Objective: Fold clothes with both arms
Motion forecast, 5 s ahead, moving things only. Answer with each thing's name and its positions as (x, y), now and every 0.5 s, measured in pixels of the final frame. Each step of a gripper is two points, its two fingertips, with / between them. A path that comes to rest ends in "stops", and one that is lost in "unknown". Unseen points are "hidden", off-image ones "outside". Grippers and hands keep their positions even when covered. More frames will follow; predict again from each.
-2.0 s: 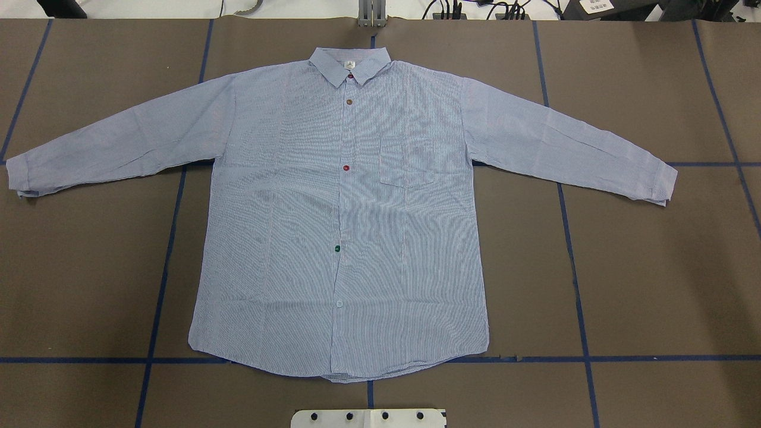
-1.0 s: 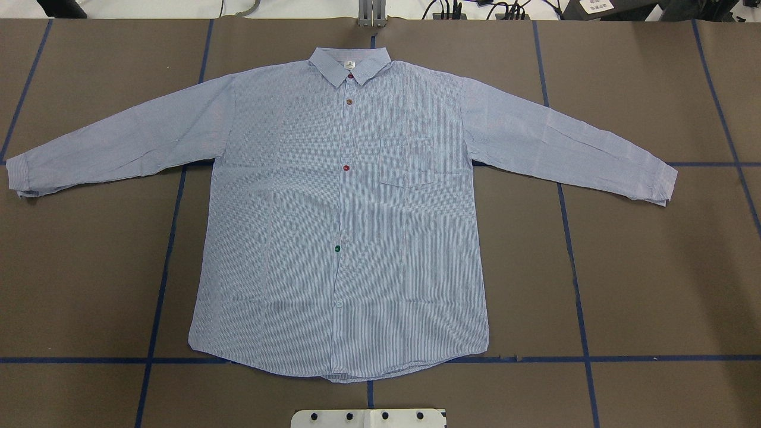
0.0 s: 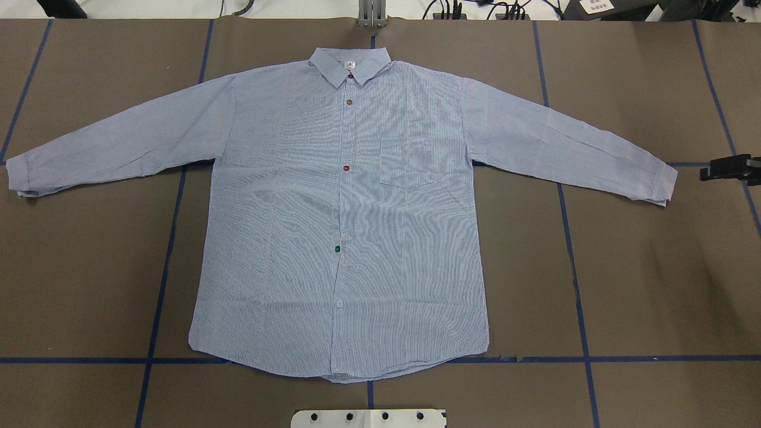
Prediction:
light blue striped shirt: (341, 202) (341, 202) (341, 202) (341, 202) (341, 202) (340, 202) (339, 202) (329, 203) (322, 206) stops
robot's right gripper: (704, 175)/(748, 179) (649, 173)/(687, 179) (650, 180)/(678, 185) (648, 190)/(675, 194) (650, 193)/(667, 196) (651, 189)/(652, 190) (593, 148)/(594, 149) (480, 116)/(482, 116) (383, 97)/(384, 97) (317, 97)/(318, 98) (273, 107)/(282, 110)

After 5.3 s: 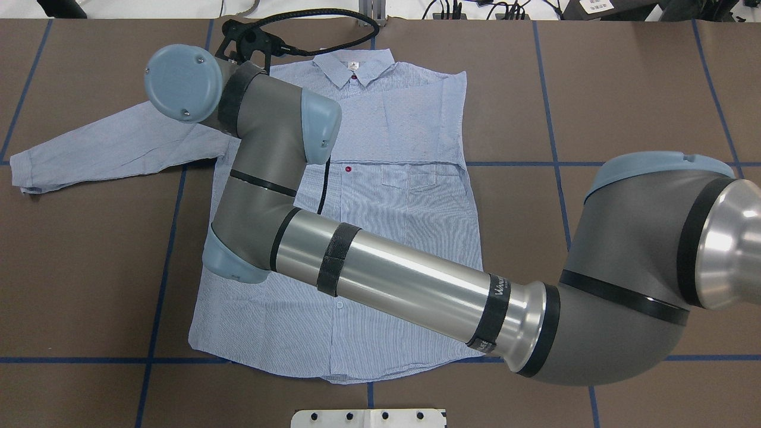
robot's left gripper: outside outside outside outside outside outside/(26, 185) (7, 182)/(39, 193) (17, 184)/(39, 190) (34, 184)/(35, 184) (66, 170)/(67, 170) (126, 120)/(127, 120)
robot's right gripper: (254, 104)/(283, 114) (289, 94)/(334, 111) (422, 64)/(472, 74) (583, 74)/(637, 73) (714, 109)/outside outside stops

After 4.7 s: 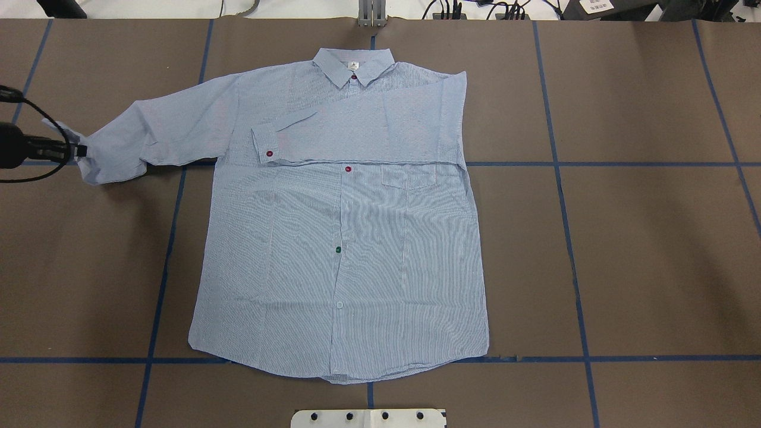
light blue striped shirt: (322, 212) (332, 214) (340, 218) stops
robot's left gripper: (85, 150)/(86, 151) (174, 110)/(175, 111) (311, 123)/(312, 123) (384, 129)/(385, 129) (390, 150)/(413, 148) (372, 158)/(418, 163) (320, 184)/(366, 194) (241, 211)/(285, 224) (186, 262)/(230, 270) (183, 316)/(227, 320) (188, 329)/(224, 331)
robot's right gripper: outside outside outside outside outside (759, 113)/outside (711, 139)/(760, 147) (601, 199)/(653, 213) (543, 262)/(593, 276) (529, 284)/(579, 297) (529, 284)/(579, 298)

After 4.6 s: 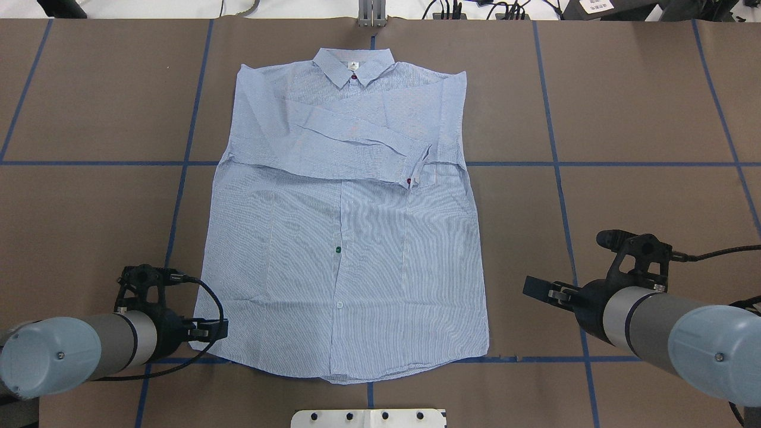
robot's left gripper: (183, 319)/(227, 322) (188, 329)/(223, 332) (189, 330)/(219, 332) (190, 332)/(216, 333) (205, 334)/(205, 334) (207, 334)/(208, 334) (211, 330)/(212, 330) stops
robot's right gripper: (529, 284)/(579, 297) (529, 284)/(579, 298) (529, 284)/(579, 298) (529, 285)/(579, 298) (529, 286)/(579, 299) (523, 299)/(573, 312) (504, 318)/(546, 333) (482, 325)/(510, 335) (476, 332)/(501, 341) (475, 343)/(496, 350) (477, 345)/(492, 350)

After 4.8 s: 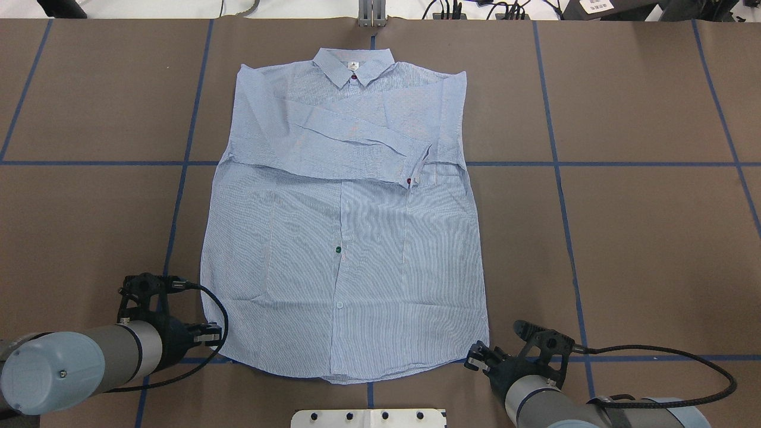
light blue striped shirt: (344, 221) (346, 223) (348, 226) (356, 248) (357, 282) (357, 243) (359, 211) (359, 202) (359, 195) (360, 191) (360, 189)
robot's left gripper: (215, 327)/(215, 327) (215, 327)/(216, 327) (219, 327)/(219, 327) (217, 342)/(218, 342) (180, 378)/(181, 378) (225, 270)/(225, 271) (224, 167)/(225, 167) (248, 147)/(249, 147) (244, 135)/(245, 135) (244, 134)/(244, 135) (225, 124)/(246, 133)
robot's right gripper: (477, 345)/(494, 350) (475, 346)/(486, 349) (481, 344)/(482, 344) (514, 344)/(515, 344) (551, 351)/(552, 352) (515, 265)/(516, 265) (503, 172)/(504, 172) (475, 124)/(476, 125) (476, 111)/(476, 111) (482, 119)/(482, 119) (469, 109)/(486, 114)

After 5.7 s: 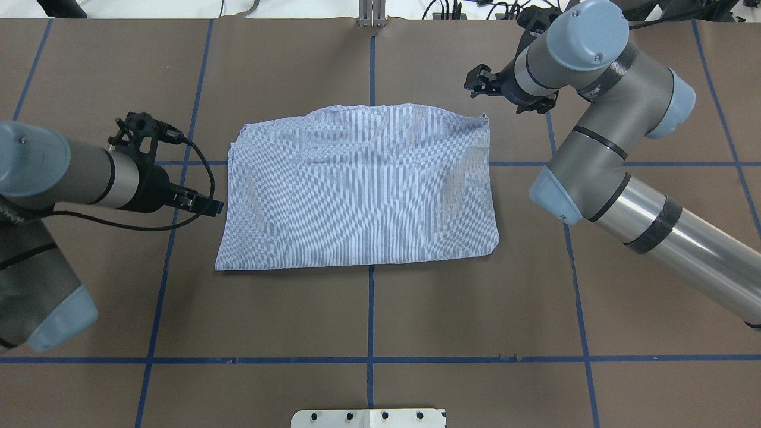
light blue striped shirt: (360, 189) (360, 189) (360, 189) (360, 189) (360, 189) (361, 189) (347, 181) (339, 170) (336, 159) stops
robot's left gripper: (183, 193)/(222, 208) (199, 251)/(235, 260) (212, 259)/(235, 264) (218, 258)/(239, 262) (223, 259)/(235, 262) (226, 260)/(226, 260) (194, 204)/(194, 204) (198, 117)/(199, 117) (238, 75)/(238, 75) (225, 69)/(248, 76) (203, 78)/(240, 90)
robot's right gripper: (474, 94)/(516, 108) (475, 94)/(517, 107) (476, 94)/(518, 107) (477, 94)/(518, 108) (477, 94)/(519, 108) (477, 94)/(519, 108) (477, 94)/(519, 108) (475, 94)/(517, 107) (469, 93)/(511, 107) (439, 113)/(477, 135) (419, 158)/(449, 184)

